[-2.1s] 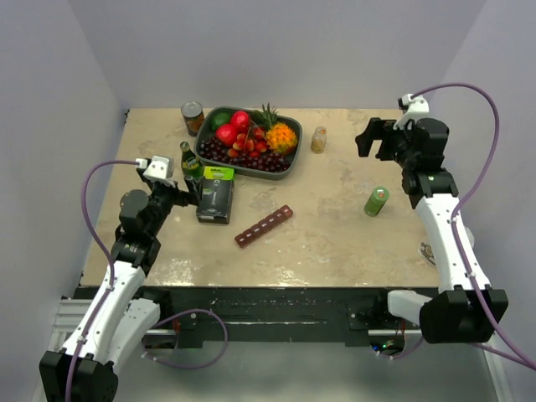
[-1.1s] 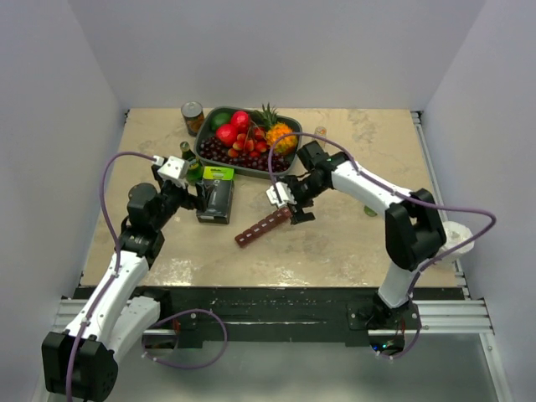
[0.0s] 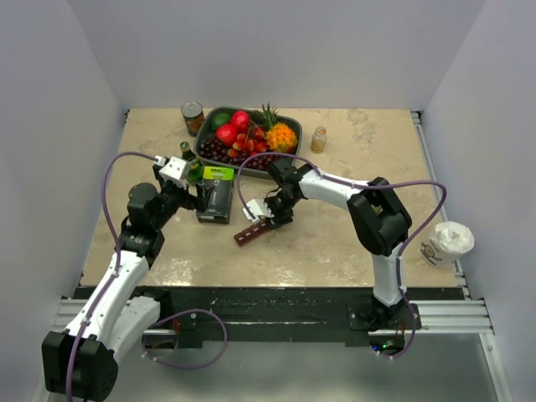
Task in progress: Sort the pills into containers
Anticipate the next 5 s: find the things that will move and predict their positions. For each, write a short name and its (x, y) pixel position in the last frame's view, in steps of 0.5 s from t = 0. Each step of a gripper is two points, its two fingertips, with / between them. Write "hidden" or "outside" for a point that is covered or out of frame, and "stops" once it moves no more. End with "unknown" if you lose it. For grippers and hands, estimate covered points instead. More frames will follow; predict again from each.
brown weekly pill organizer: (263, 226) (269, 227) (279, 230) (281, 230) (281, 231) (279, 233) (278, 236) (277, 238) (276, 237) stops
robot's left gripper: (186, 173)/(213, 185) (215, 188)/(230, 208) (254, 220)/(258, 247) (264, 221)/(270, 250) (266, 226)/(268, 239) (263, 228)/(265, 241) (262, 232)/(263, 245) stops
robot's right gripper: (275, 226)/(269, 216) (286, 226)/(281, 215) (293, 232)/(288, 220) (290, 234)/(286, 222) (290, 234)/(286, 222) (288, 236)/(284, 225) (286, 233)/(284, 220) (283, 211)/(285, 205) (296, 199)/(300, 187) (282, 233)/(282, 233) (278, 221)/(278, 220)

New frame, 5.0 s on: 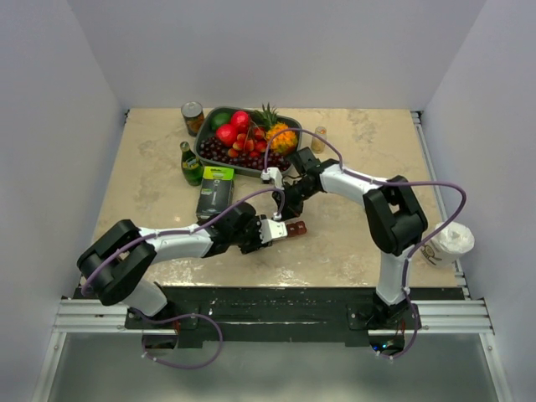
green pill bottle: hidden (376, 202) (376, 202) (376, 202) (376, 202) (356, 210) (316, 228) (310, 230) stops
green bottle cap: hidden hidden (381, 193) (381, 193) (381, 193) (381, 193) hidden (312, 223) (312, 223) (312, 223) hidden
robot's left gripper: (259, 232)/(261, 244) (258, 231)/(261, 243) (257, 222)/(265, 236) (251, 196)/(266, 218) (242, 188)/(260, 212) (242, 188)/(260, 212) (249, 197)/(263, 224) (252, 196)/(267, 224) (261, 199)/(274, 226) (298, 199)/(297, 230) (316, 213)/(309, 240)
robot's right gripper: (279, 220)/(279, 220) (283, 214)/(283, 212) (312, 186)/(323, 166) (361, 179)/(386, 163) (368, 193)/(394, 180) (369, 200)/(381, 193) (314, 228)/(317, 214) (310, 235)/(314, 207) (321, 211)/(329, 182) (319, 221)/(324, 191) (326, 215)/(335, 187)

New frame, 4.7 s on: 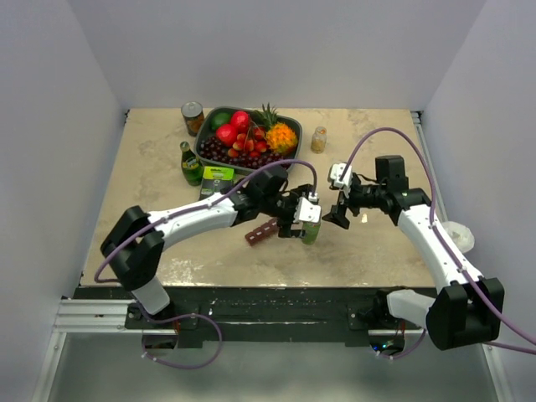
green pill bottle: (310, 230) (310, 230) (301, 230) (292, 227) (285, 212) (281, 207) (287, 217) (290, 221) (291, 222) (291, 213) (291, 211)
green bottle cap: (312, 223) hidden hidden (287, 216) (280, 202) (276, 201) (279, 212) (281, 217) (281, 217) (283, 209) (283, 207)
robot's left gripper: (313, 206)/(307, 234) (318, 216)/(311, 239) (313, 219)/(312, 236) (286, 210)/(293, 226) (276, 194)/(287, 206) (275, 193)/(286, 204) (267, 192)/(274, 222) (283, 203)/(283, 229) (283, 211)/(284, 228) (274, 214)/(285, 211) (255, 213)/(269, 238)
robot's right gripper: (323, 217)/(330, 188) (326, 214)/(335, 187) (327, 214)/(336, 186) (301, 238)/(294, 209) (283, 233)/(278, 208) (279, 226)/(277, 212) (289, 233)/(286, 217) (291, 236)/(287, 221) (292, 239)/(288, 224) (289, 230)/(289, 216) (291, 224)/(291, 209)

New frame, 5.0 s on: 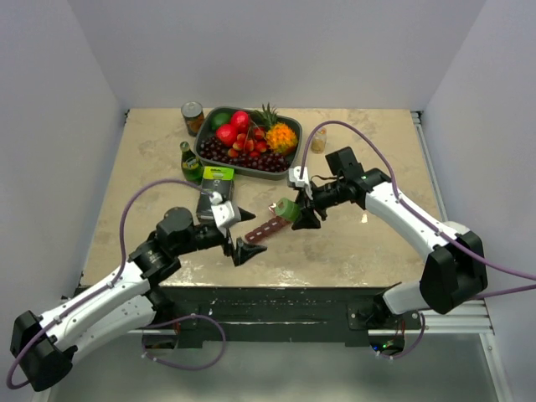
green pill bottle: (291, 212) (293, 222) (294, 224) (291, 219) (291, 215) (291, 219) stops
green bottle cap: (283, 208) (283, 218) (283, 220) (282, 215) (281, 210) (281, 216) stops
robot's left gripper: (255, 216)/(267, 246) (280, 207)/(282, 239) (286, 211)/(288, 229) (278, 211)/(287, 216) (271, 212)/(287, 218) (262, 201)/(268, 237) (286, 210)/(285, 240) (287, 206)/(287, 234) (286, 211)/(286, 229) (285, 213)/(291, 223) (275, 211)/(290, 218)
robot's right gripper: (292, 227)/(291, 212) (294, 236)/(290, 221) (295, 238)/(291, 223) (293, 232)/(291, 218) (291, 228)/(290, 213) (293, 233)/(290, 218) stops

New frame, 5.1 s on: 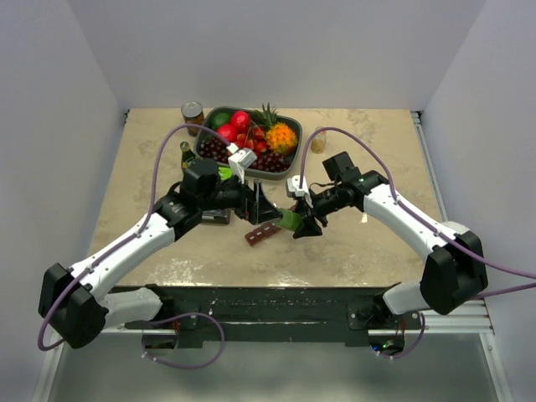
green pill bottle: (292, 221) (291, 221) (292, 221) (293, 221) (294, 220) (292, 215) (291, 218) (291, 219) (291, 217) (291, 213) (295, 200)
green bottle cap: (281, 218) (281, 219) (282, 219) (283, 217) (284, 216) (282, 210) (280, 215) (280, 216) (281, 214) (279, 209) (273, 208)
robot's left gripper: (268, 205)/(282, 215) (269, 211)/(273, 244) (284, 207)/(285, 228) (281, 208)/(287, 222) (280, 219)/(291, 216) (269, 216)/(282, 221) (259, 206)/(266, 239) (282, 199)/(284, 231) (287, 206)/(288, 224) (278, 207)/(289, 211) (268, 204)/(279, 201)

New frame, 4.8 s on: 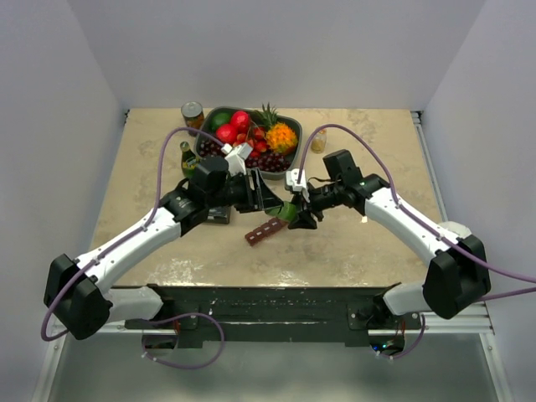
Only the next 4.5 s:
green pill bottle: (288, 212) (310, 176) (326, 133) (339, 88) (364, 61) (346, 123) (312, 190) (295, 213) (295, 208) (296, 207)
green bottle cap: (273, 208) hidden hidden (214, 245) stops
robot's left gripper: (271, 204)/(282, 203) (248, 203)/(261, 204) (215, 243)/(230, 242) (196, 245)/(223, 237) (202, 221)/(229, 222) (211, 203)/(235, 215) (203, 195)/(229, 209) (190, 195)/(218, 206) stops
robot's right gripper: (289, 226)/(288, 210) (299, 212)/(301, 198) (353, 75)/(368, 61) (356, 57)/(370, 47) (373, 47)/(389, 37) (333, 134)/(343, 118) (311, 217)/(308, 202) (304, 224)/(300, 210) (304, 217)/(301, 203) (304, 217)/(301, 203)

